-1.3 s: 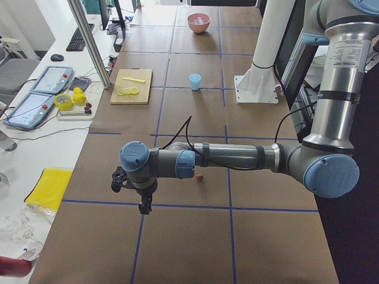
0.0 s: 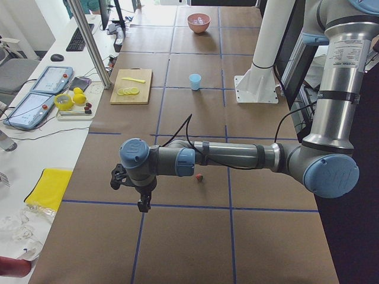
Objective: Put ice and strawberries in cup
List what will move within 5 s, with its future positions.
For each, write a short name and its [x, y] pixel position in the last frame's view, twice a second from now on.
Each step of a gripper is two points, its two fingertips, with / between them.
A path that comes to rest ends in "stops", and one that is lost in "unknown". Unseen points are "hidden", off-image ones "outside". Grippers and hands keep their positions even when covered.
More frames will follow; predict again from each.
right gripper: outside outside outside [190, 16]/[191, 15] [192, 18]/[193, 17] [194, 20]/[195, 19] [195, 21]/[197, 20] stops

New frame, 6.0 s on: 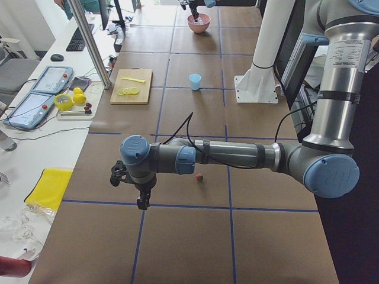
clear ice cube: [197, 22] [190, 15] [184, 9] [187, 29] [190, 48] [193, 63] [193, 68] [194, 72] [194, 75] hidden hidden
right gripper: [196, 22]/[197, 21] [190, 15]/[191, 14] [184, 9]/[185, 9] [187, 29]/[188, 28] [190, 48]/[191, 48] [192, 64]/[193, 63] [193, 68]/[194, 67] [193, 72]/[195, 72] [194, 75]/[195, 74] [195, 76]/[196, 74] [195, 61]/[196, 59]

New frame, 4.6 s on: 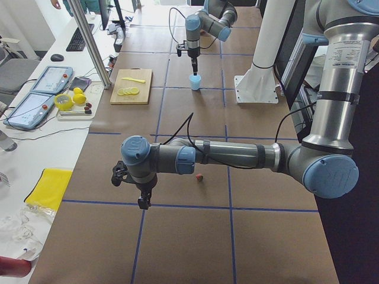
left gripper: [142, 209]/[146, 209] [142, 208]/[146, 209] [142, 208]/[146, 208] [142, 205]/[146, 205] [143, 201]/[147, 201] [143, 197]/[147, 198] stops
right gripper: [195, 76]/[196, 75] [195, 57]/[197, 56] [196, 38]/[197, 37] [196, 26]/[197, 25] [196, 17]/[197, 16] [196, 7]/[197, 7] [196, 9]/[198, 9] [197, 12]/[198, 11] [198, 14]/[200, 13] [200, 17]/[201, 16] [200, 18]/[201, 17]

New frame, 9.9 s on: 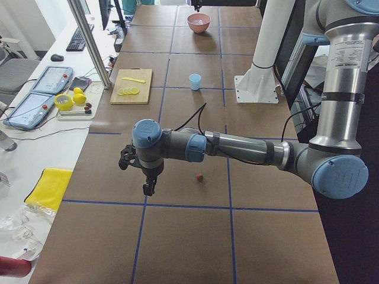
clear ice cube: [198, 12] [187, 10] [185, 23] [190, 46] [194, 63] [197, 76] hidden hidden hidden hidden hidden
right gripper: [197, 12]/[198, 11] [186, 10]/[187, 9] [185, 23]/[186, 23] [189, 46]/[190, 45] [193, 63]/[195, 62] [197, 76]/[198, 75] [197, 77]/[198, 76] [197, 77]/[198, 76] [194, 62]/[195, 61] [190, 42]/[192, 41] [195, 24]/[196, 22]

